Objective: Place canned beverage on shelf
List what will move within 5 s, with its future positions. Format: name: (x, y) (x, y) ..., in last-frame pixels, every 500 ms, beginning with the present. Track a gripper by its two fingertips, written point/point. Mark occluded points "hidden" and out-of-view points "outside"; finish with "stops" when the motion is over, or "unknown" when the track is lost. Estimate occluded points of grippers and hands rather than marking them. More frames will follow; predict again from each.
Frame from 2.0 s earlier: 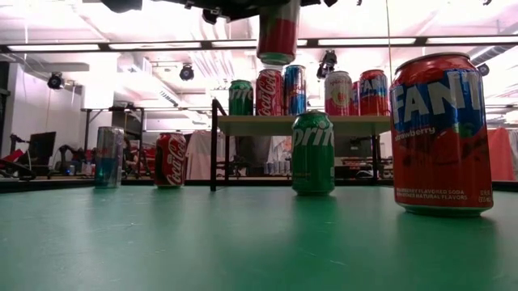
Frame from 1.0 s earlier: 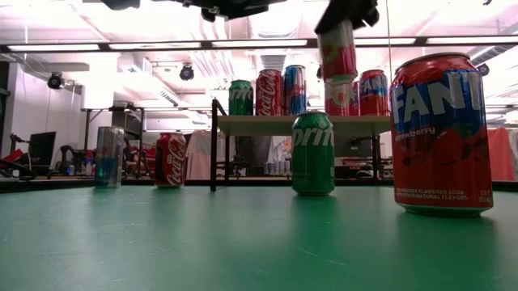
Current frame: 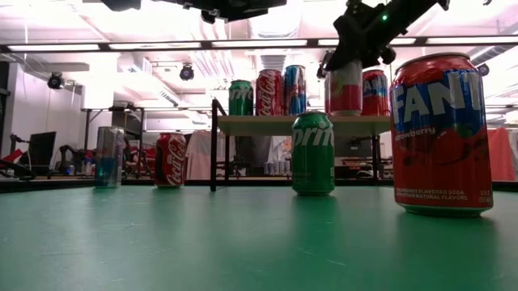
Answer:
robot's left gripper: (266, 8)/(283, 0) (266, 11)/(283, 3) (265, 12)/(283, 5) (265, 12)/(283, 5) (268, 14)/(285, 7) outside outside (298, 1)/(298, 1) (323, 18)/(323, 18) (331, 27)/(331, 27) (338, 44)/(338, 44)
robot's right gripper: (327, 68)/(340, 72) (326, 73)/(342, 75) (325, 71)/(341, 74) (321, 62)/(339, 65) (322, 24)/(335, 37) (321, 7)/(324, 16) (299, 4)/(300, 5) (322, 5)/(322, 7) (359, 25)/(359, 26) (363, 36)/(363, 37) (360, 43)/(361, 44)

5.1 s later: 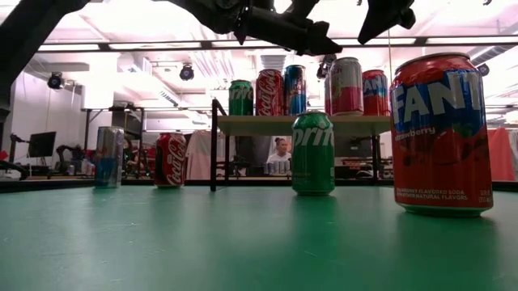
robot's left gripper: (338, 46)/(338, 46) (337, 54)/(337, 54) (337, 54)/(337, 54) (339, 50)/(339, 50) (335, 37)/(335, 37) (335, 50)/(335, 50) (336, 57)/(336, 57) (340, 48)/(340, 48) (334, 49)/(334, 49) (337, 57)/(337, 57) (342, 53)/(342, 53)
robot's right gripper: (358, 43)/(359, 44) (356, 54)/(357, 54) (358, 60)/(358, 61) (357, 56)/(358, 56) (345, 64)/(345, 64) (347, 63)/(348, 63) (349, 62)/(350, 62) (353, 59)/(354, 60) (351, 41)/(351, 42) (353, 55)/(354, 56) (353, 58)/(354, 58)

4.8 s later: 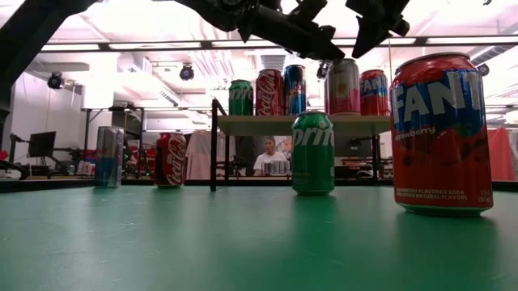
robot's left gripper: (342, 55)/(342, 55) (341, 50)/(341, 50) (322, 69)/(322, 69) (322, 71)/(322, 71) (326, 65)/(326, 65) (332, 62)/(332, 62) (321, 68)/(321, 68) (327, 61)/(327, 61) (328, 65)/(328, 65) (328, 73)/(328, 73) (331, 47)/(331, 47)
robot's right gripper: (353, 58)/(354, 58) (351, 50)/(352, 50) (354, 44)/(355, 44) (349, 48)/(350, 48) (354, 56)/(354, 57) (356, 58)/(357, 58) (360, 55)/(361, 55) (361, 59)/(362, 60) (357, 61)/(357, 61) (364, 60)/(364, 60) (364, 56)/(365, 56)

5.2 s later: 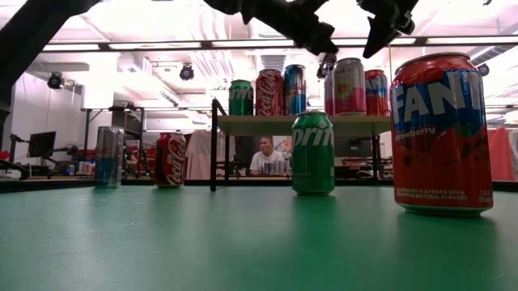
robot's left gripper: (334, 48)/(334, 48) (334, 58)/(334, 58) (336, 57)/(336, 57) (333, 59)/(333, 59) (333, 58)/(333, 58) (334, 58)/(334, 58) (331, 59)/(331, 59) (331, 59)/(331, 59) (332, 58)/(332, 58) (331, 54)/(331, 54) (311, 39)/(311, 39)
robot's right gripper: (364, 58)/(365, 58) (362, 60)/(363, 61) (358, 62)/(359, 62) (361, 55)/(362, 56) (362, 60)/(362, 60) (360, 63)/(360, 63) (359, 59)/(360, 59) (355, 70)/(356, 70) (356, 67)/(356, 67) (346, 52)/(346, 52) (341, 56)/(342, 57)

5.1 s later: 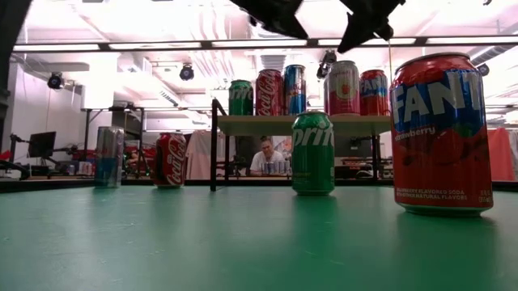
robot's left gripper: (305, 35)/(305, 35) (244, 26)/(244, 26) (212, 43)/(212, 43) (219, 52)/(219, 52) (223, 63)/(223, 63) (220, 68)/(220, 68) (221, 66)/(221, 66) (224, 60)/(224, 60) (224, 59)/(224, 59) (227, 52)/(227, 52) (227, 52)/(227, 52)
robot's right gripper: (338, 52)/(339, 53) (323, 33)/(324, 34) (309, 2)/(310, 3) (304, 13)/(305, 14) (298, 19)/(299, 20) (292, 39)/(292, 40) (297, 61)/(298, 62) (298, 75)/(305, 81) (294, 78)/(318, 93) (294, 112)/(323, 118) (296, 123)/(324, 125)

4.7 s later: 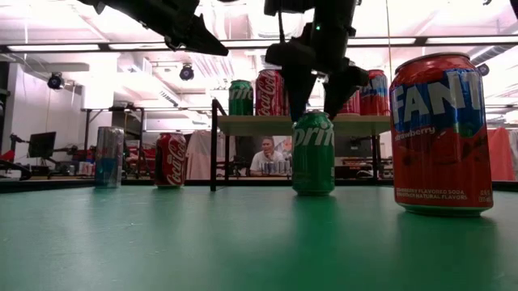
green Sprite can: (313, 154) (313, 154) (301, 130) (270, 83) (253, 55) (254, 51) (255, 47) (254, 46) (252, 45) (248, 45) (244, 35)
robot's left gripper: (227, 52)/(227, 52) (227, 52)/(227, 52) (229, 50)/(229, 49) (228, 53)/(228, 46) (231, 62)/(231, 54) (244, 67)/(251, 59) (247, 60)/(254, 51) (247, 59)/(255, 49) (250, 53)/(258, 40) (255, 62)/(266, 52) (256, 58)/(264, 50)
robot's right gripper: (296, 120)/(325, 124) (296, 139)/(323, 138) (291, 131)/(312, 132) (258, 66)/(278, 80) (244, 34)/(262, 48) (242, 32)/(260, 46) (242, 32)/(261, 44) (241, 30)/(260, 43) (240, 31)/(260, 43) (236, 28)/(256, 41) (235, 23)/(257, 38)

